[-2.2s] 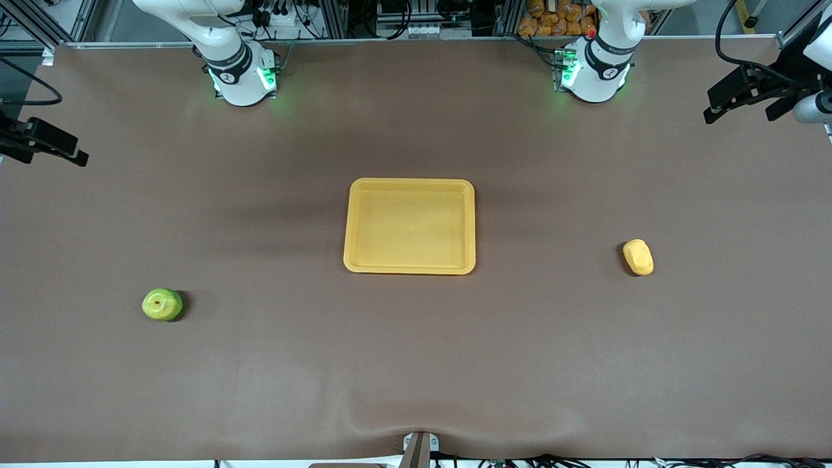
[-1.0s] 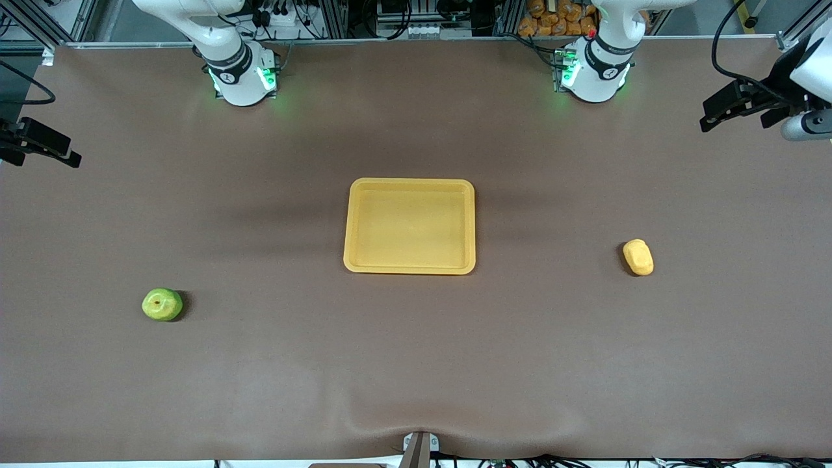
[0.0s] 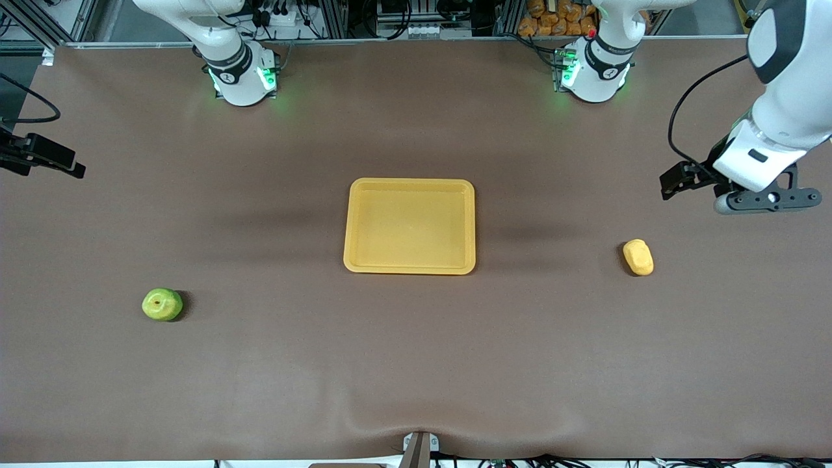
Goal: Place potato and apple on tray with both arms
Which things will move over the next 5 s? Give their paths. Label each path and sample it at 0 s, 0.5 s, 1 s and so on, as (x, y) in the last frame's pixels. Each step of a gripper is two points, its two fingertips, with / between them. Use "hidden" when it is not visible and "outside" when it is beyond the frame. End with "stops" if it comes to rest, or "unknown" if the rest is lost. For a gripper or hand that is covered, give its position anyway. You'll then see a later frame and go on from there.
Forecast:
yellow potato: (638, 257) (638, 257) (638, 257) (638, 257) (638, 257) (638, 257) (638, 257) (638, 258) (631, 258) (606, 256) (578, 253)
robot's left gripper: (670, 199)/(720, 195) (659, 229)/(703, 225) (656, 241)/(697, 236) (645, 257)/(683, 252) (636, 264)/(671, 256) (631, 262)/(664, 253) (628, 262)/(659, 254) (631, 264)/(651, 258) (633, 267)/(652, 262) (607, 262)/(627, 260) (568, 255)/(589, 256)
robot's right gripper: (32, 171)/(83, 173) (37, 176)/(87, 179) (44, 196)/(92, 198) (56, 209)/(103, 212) (66, 226)/(111, 230) (81, 243)/(124, 247) (92, 260)/(134, 264) (103, 270)/(143, 274) (117, 279)/(156, 282) (123, 291)/(160, 291) (131, 300)/(168, 299)

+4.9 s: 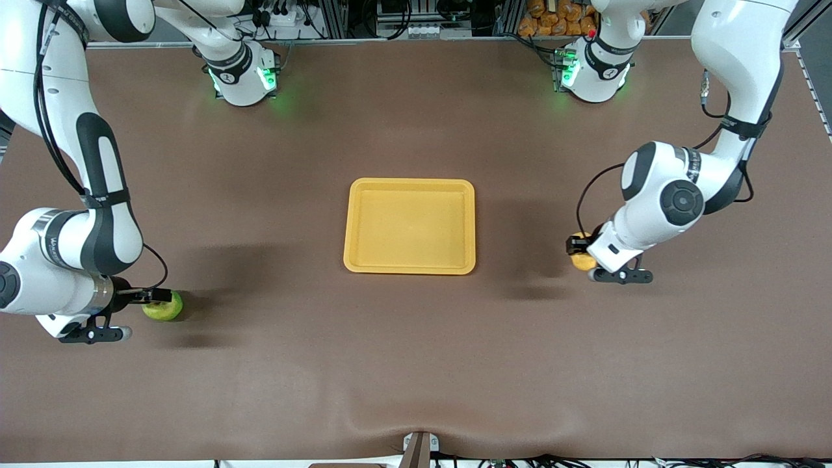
green apple: (162, 304) (162, 304) (162, 304) (163, 304) (162, 303) (155, 302) (158, 298) (183, 290) (221, 279) (263, 266) (307, 251)
yellow potato: (584, 254) (560, 251) hidden (471, 234) (456, 231) stops
robot's left gripper: (573, 255)/(594, 256) (532, 247)/(554, 251) (499, 243)/(520, 250) (461, 233)/(482, 238) (446, 232)/(466, 235) (445, 233)/(465, 234) (447, 233)/(466, 235) (438, 235)/(471, 237) (465, 248)/(503, 247) (542, 238)/(588, 236) (621, 211)/(675, 207)
robot's right gripper: (131, 299)/(167, 298) (136, 306)/(172, 300) (138, 306)/(173, 297) (146, 305)/(179, 296) (150, 305)/(179, 296) (136, 306)/(167, 295) (141, 296)/(172, 287) (172, 286)/(203, 281) (204, 274)/(237, 272) (247, 260)/(280, 262) (291, 243)/(324, 246)

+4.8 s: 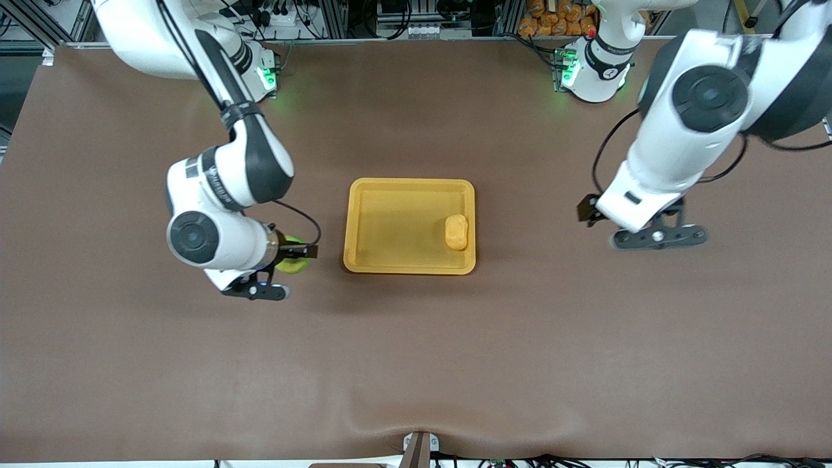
green apple: (291, 256) (329, 244) (343, 237) (357, 231) (370, 224) stops
robot's left gripper: (594, 226)/(644, 222) (650, 198)/(707, 196) (673, 193)/(733, 189) (705, 182)/(767, 178) (728, 143)/(789, 138) (720, 139)/(780, 136) stops
robot's right gripper: (274, 249)/(308, 251) (312, 236)/(344, 241) (336, 227)/(366, 231) (351, 220)/(379, 223) (357, 215)/(386, 219) (356, 217)/(388, 223) (351, 216)/(386, 224) (301, 230)/(339, 245) (240, 238)/(277, 259) (180, 237)/(219, 256) (96, 224)/(143, 231)

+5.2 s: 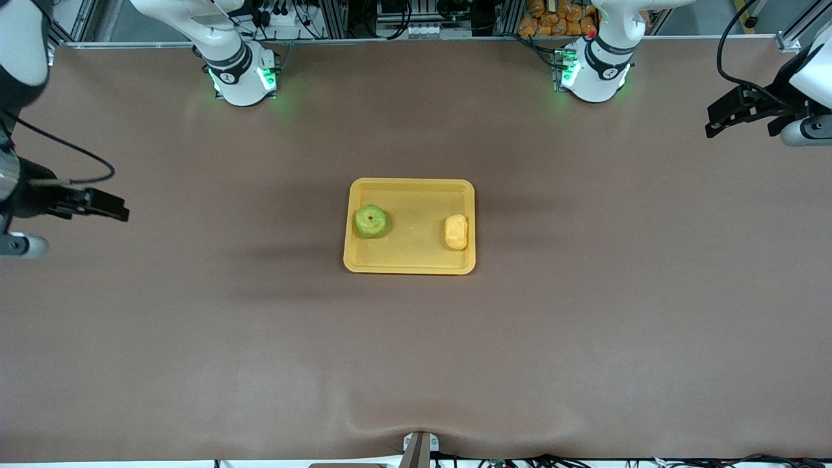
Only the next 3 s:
robot's right gripper: (75, 214)/(127, 216) (45, 175)/(99, 173) (29, 156)/(84, 150) stops

